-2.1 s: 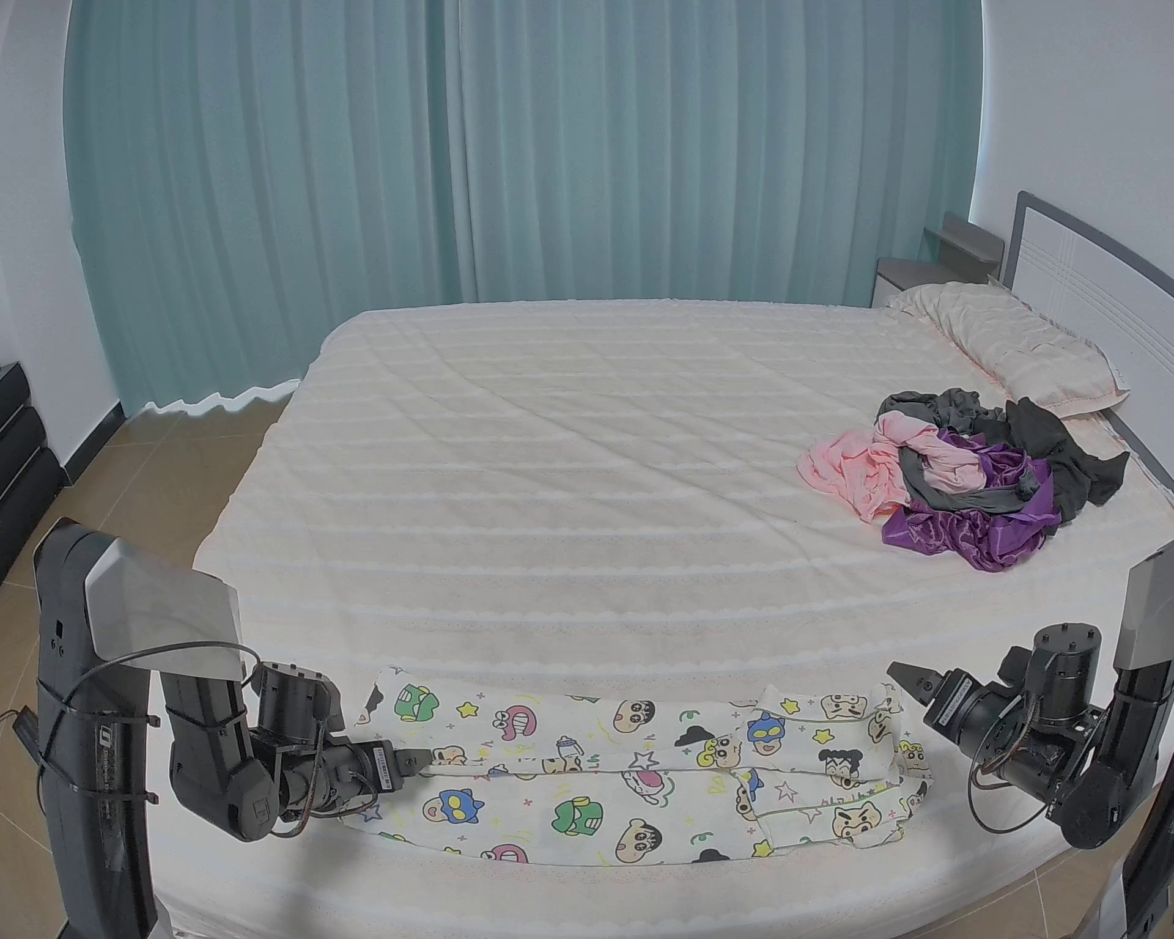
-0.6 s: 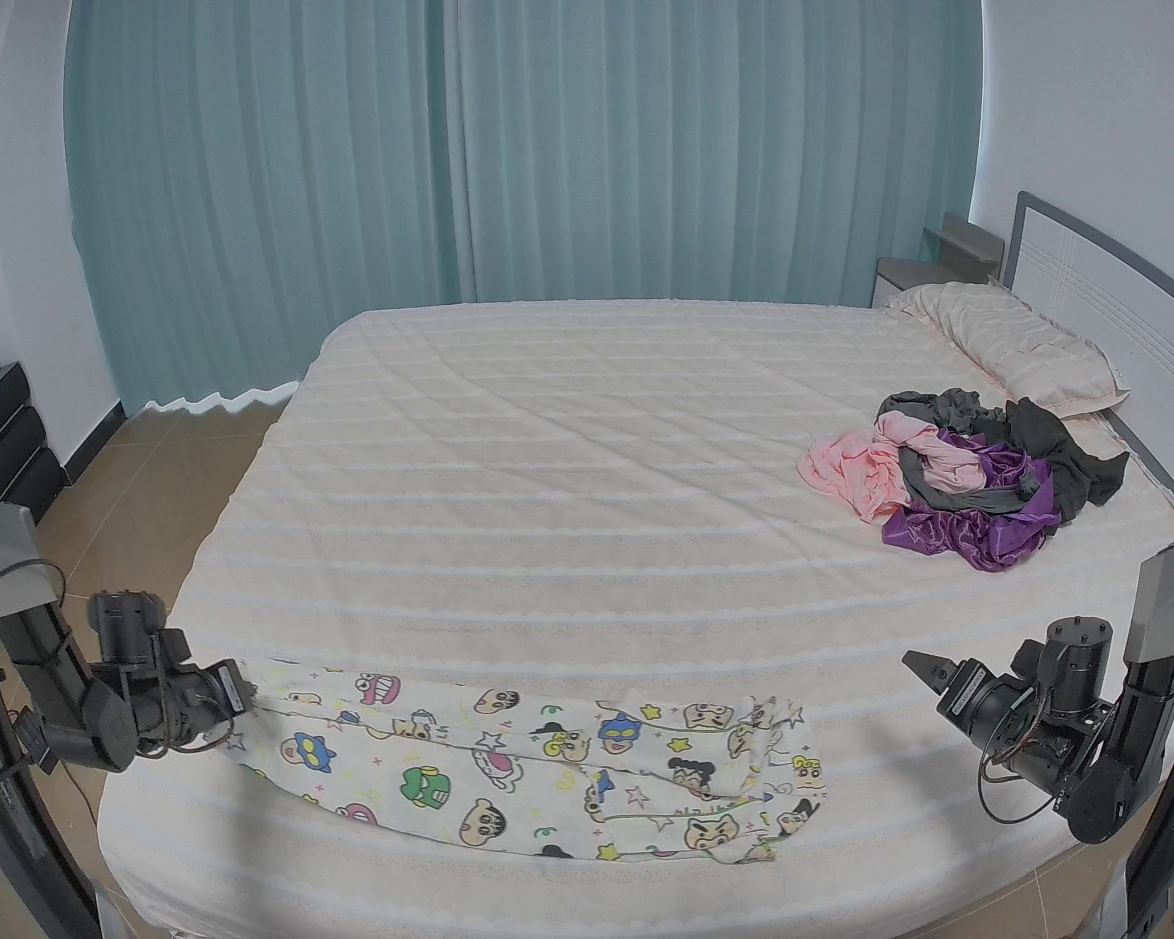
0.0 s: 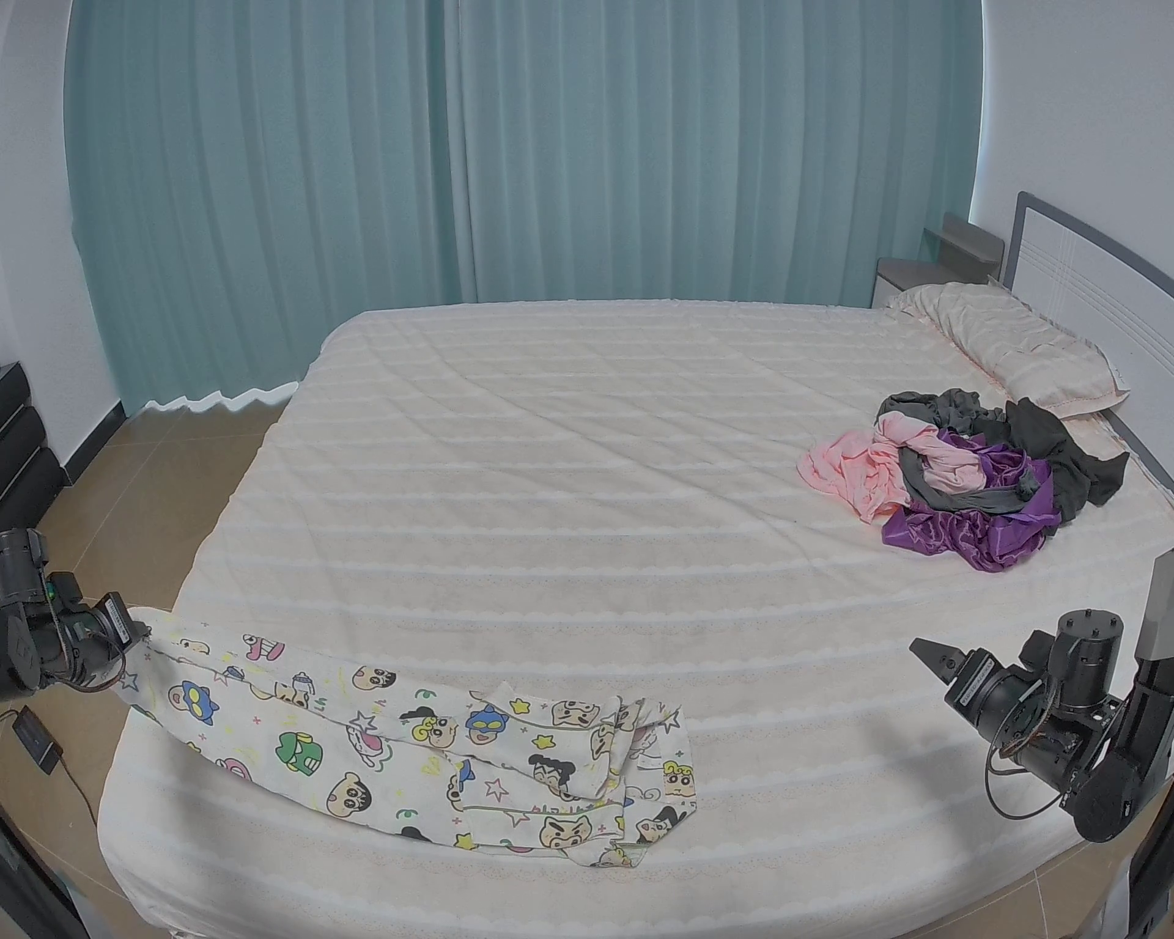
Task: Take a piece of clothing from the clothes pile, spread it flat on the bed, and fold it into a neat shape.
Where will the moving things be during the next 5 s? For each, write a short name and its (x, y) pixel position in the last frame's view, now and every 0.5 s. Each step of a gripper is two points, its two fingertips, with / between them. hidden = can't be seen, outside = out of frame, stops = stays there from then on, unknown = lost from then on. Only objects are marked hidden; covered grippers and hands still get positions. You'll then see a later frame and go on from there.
white cartoon-print garment: (416, 750) (453, 758) (509, 765) (540, 770) (542, 770) (543, 770) (543, 758) (539, 752) (572, 756) (620, 761) (620, 761)
robot's left gripper: (146, 631)/(148, 629) (282, 646)/(286, 645) (493, 685)/(498, 684) (613, 705)/(620, 704) (568, 722)/(671, 706) (484, 756)/(582, 719) (444, 800)/(525, 751) (448, 798)/(526, 749) (440, 814)/(515, 769) (445, 827)/(517, 782) (440, 826)/(510, 781)
robot's right gripper: (916, 645)/(961, 688) (913, 643)/(959, 686) (909, 651)/(955, 693) (903, 663)/(951, 703) (902, 666)/(949, 706) (898, 672)/(946, 711) (862, 687)/(912, 726) (810, 711)/(864, 746) (761, 710)/(819, 741) (683, 745)/(750, 764) (629, 754)/(706, 762)

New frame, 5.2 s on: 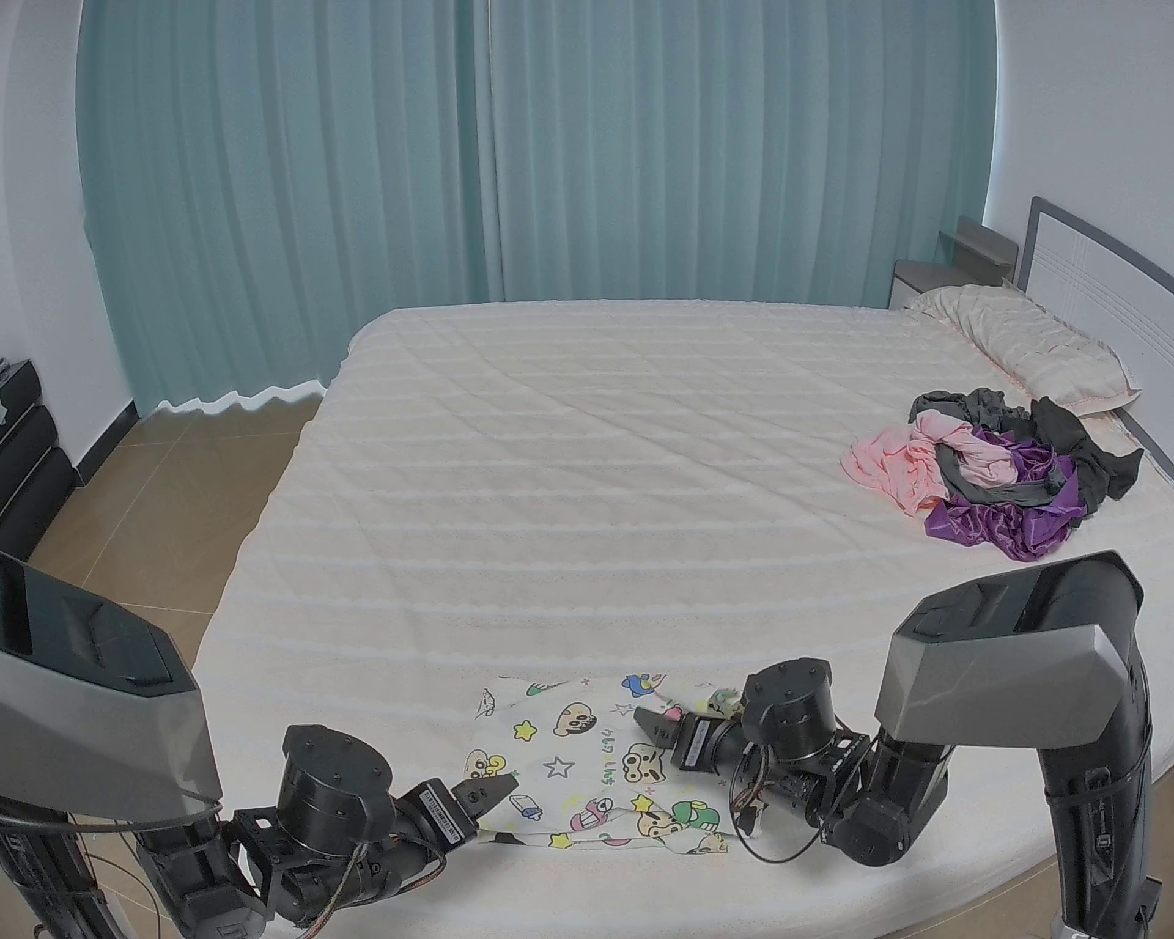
robot's right gripper: (644, 709)/(720, 720) (713, 653)/(781, 675) (739, 746)/(811, 758) (701, 804)/(777, 802) (727, 806)/(744, 805) (768, 817)/(771, 817) (794, 832)/(797, 831) (733, 720)/(805, 726) (710, 666)/(779, 680) (748, 681)/(752, 682) (768, 680)/(771, 680)

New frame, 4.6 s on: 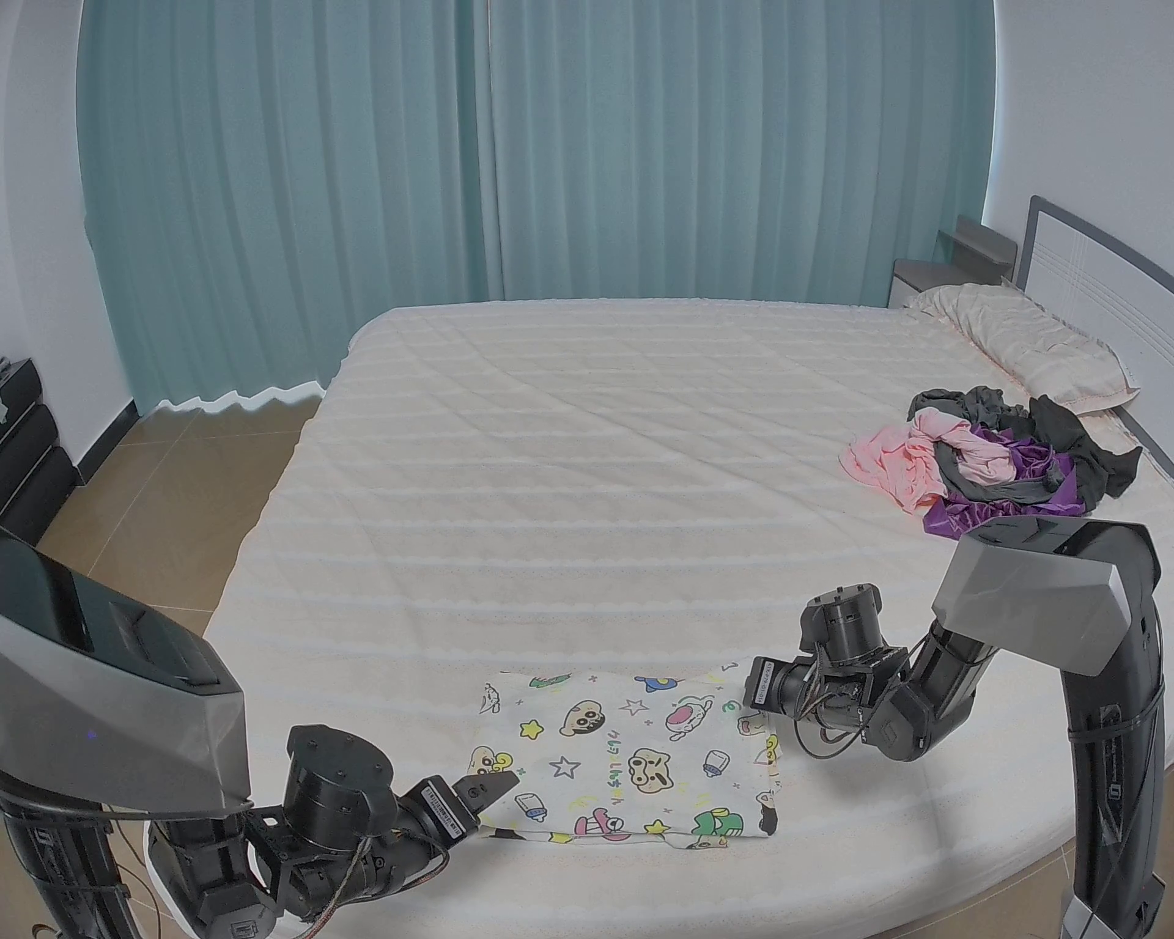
robot's left gripper: (446, 827)/(511, 778) (446, 827)/(511, 779) (437, 808)/(501, 759) (439, 730)/(515, 708) (467, 730)/(542, 712) (486, 735)/(562, 718) (527, 740)/(548, 735) (529, 738)/(540, 734) (536, 734)/(548, 730) stops
robot's right gripper: (752, 680)/(755, 681) (770, 679)/(773, 680) (753, 673)/(805, 692) (727, 727)/(799, 739) (709, 745)/(783, 751) (698, 744)/(773, 750) (711, 749)/(717, 750) (722, 741)/(728, 742) (724, 735)/(730, 736) (729, 728)/(734, 730) (735, 721)/(741, 723)

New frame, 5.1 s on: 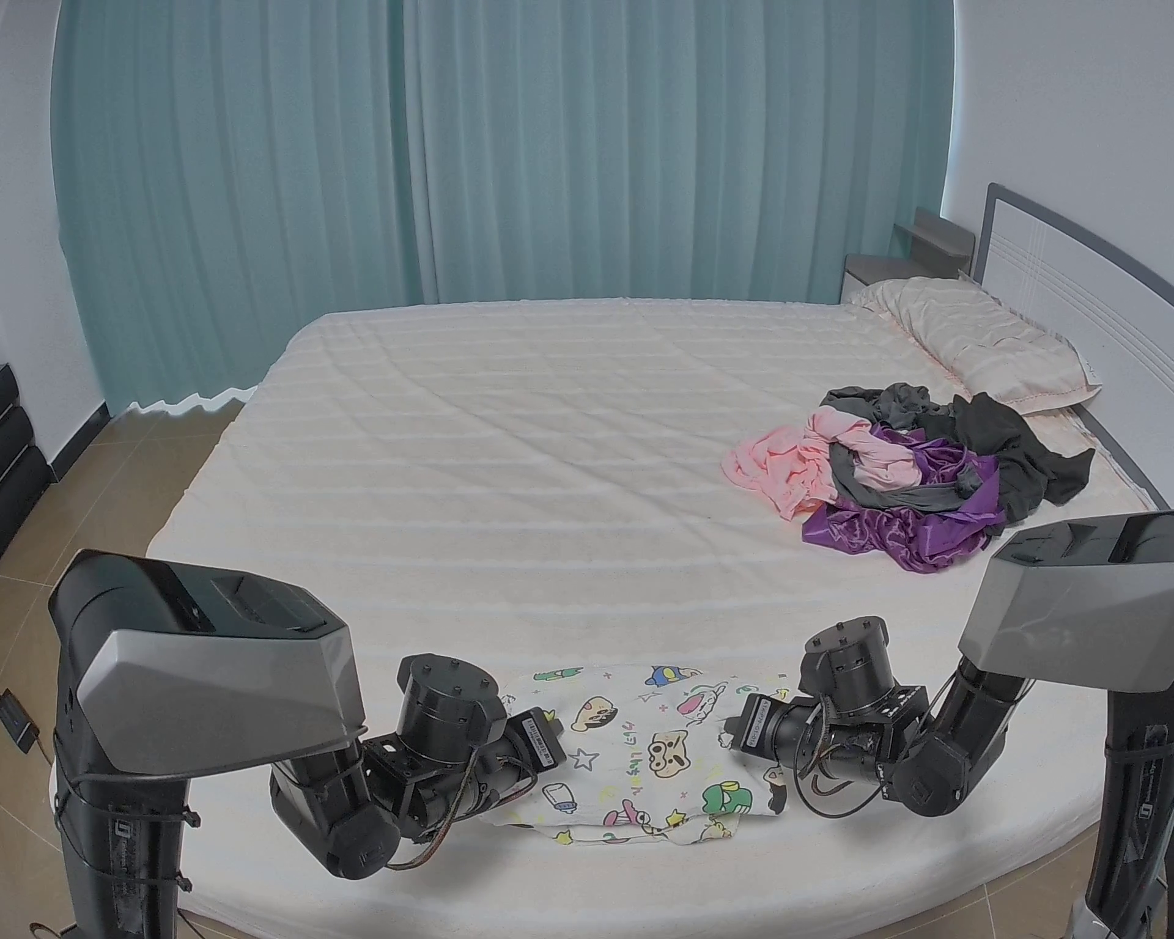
robot's left gripper: (539, 727)/(550, 722) (539, 725)/(550, 720) (536, 725)/(548, 720) (462, 735)/(532, 700) (443, 714)/(502, 670) stops
robot's right gripper: (736, 720)/(742, 722) (740, 716)/(745, 718) (741, 717)/(747, 720) (724, 724)/(795, 742) (751, 784)/(787, 783) (780, 809)/(783, 809) (789, 810)/(792, 809) (802, 739)/(805, 739) (799, 813)/(809, 810) (756, 750)/(824, 750) (733, 697)/(797, 714)

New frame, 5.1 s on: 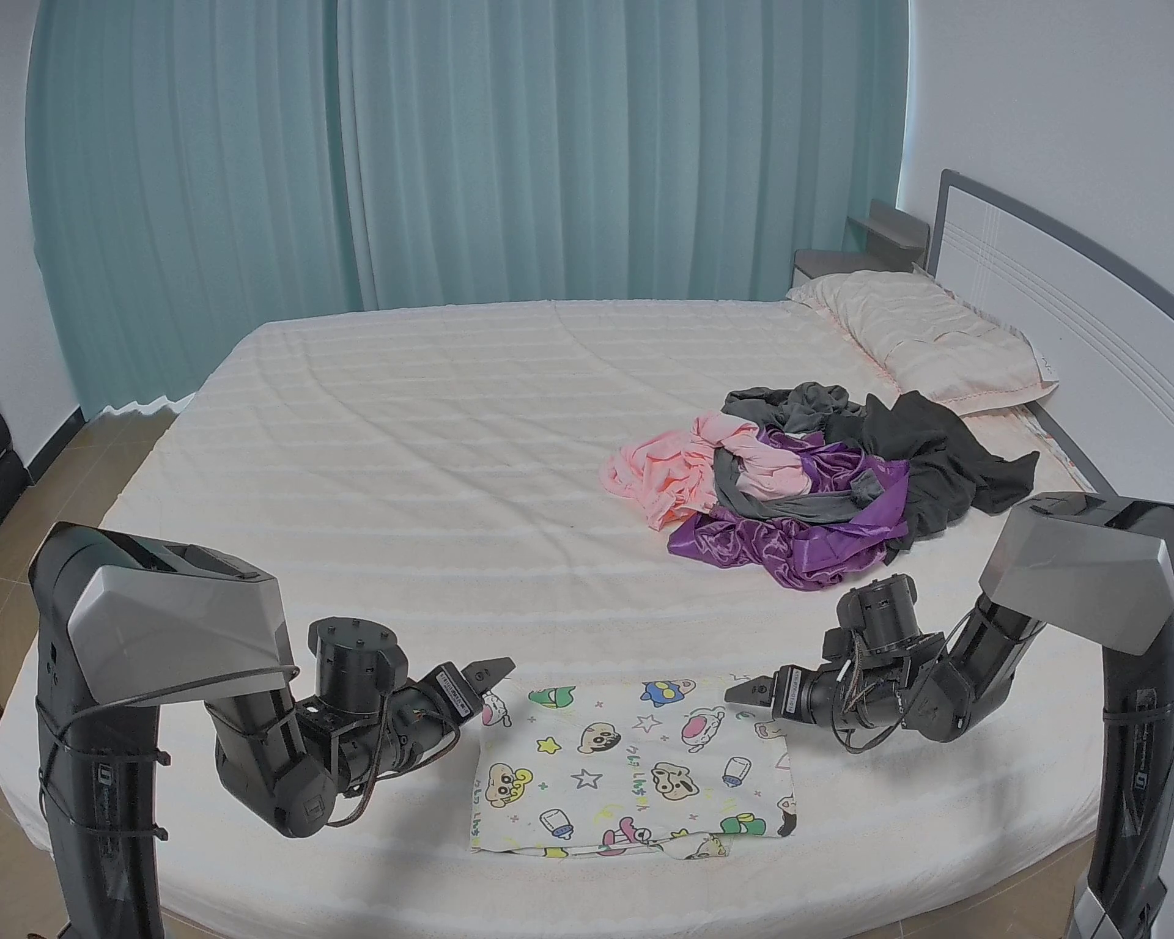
robot's left gripper: (450, 708)/(509, 664) (451, 707)/(509, 663) (451, 708)/(510, 663) (451, 708)/(510, 665) (451, 708)/(510, 665) (451, 709)/(510, 665) (448, 706)/(507, 662) (377, 610)/(433, 555) (198, 570)/(253, 510) (47, 661)/(95, 636) outside/(28, 723)
robot's right gripper: (730, 695)/(794, 712) (744, 701)/(748, 701) (771, 689)/(773, 690) (743, 677)/(806, 696) (761, 693)/(764, 694) (784, 676)/(787, 678) (765, 645)/(825, 674) (840, 586)/(907, 622) (996, 608)/(1054, 627) (1101, 712)/(1152, 700) (1118, 769)/outside

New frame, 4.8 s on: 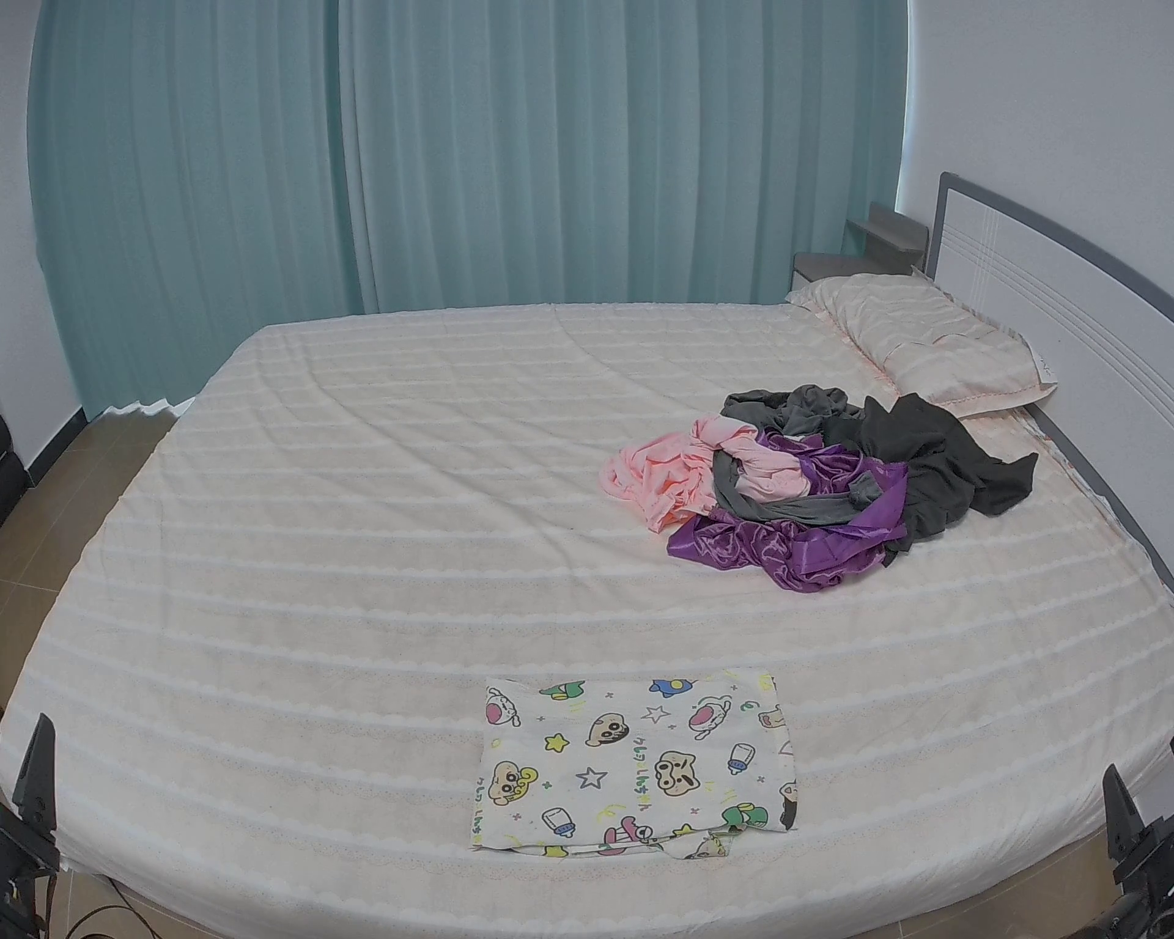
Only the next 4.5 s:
robot's left gripper: outside/(48, 719) outside/(28, 731) (12, 768)/(81, 782) (60, 784)/(145, 832) stops
robot's right gripper: (1111, 766)/(1172, 737) (1128, 766)/outside (1125, 769)/outside (1102, 792)/(1167, 743) (1119, 773)/(1172, 744) (1100, 795)/outside (1115, 778)/outside (1096, 799)/(1165, 740) stops

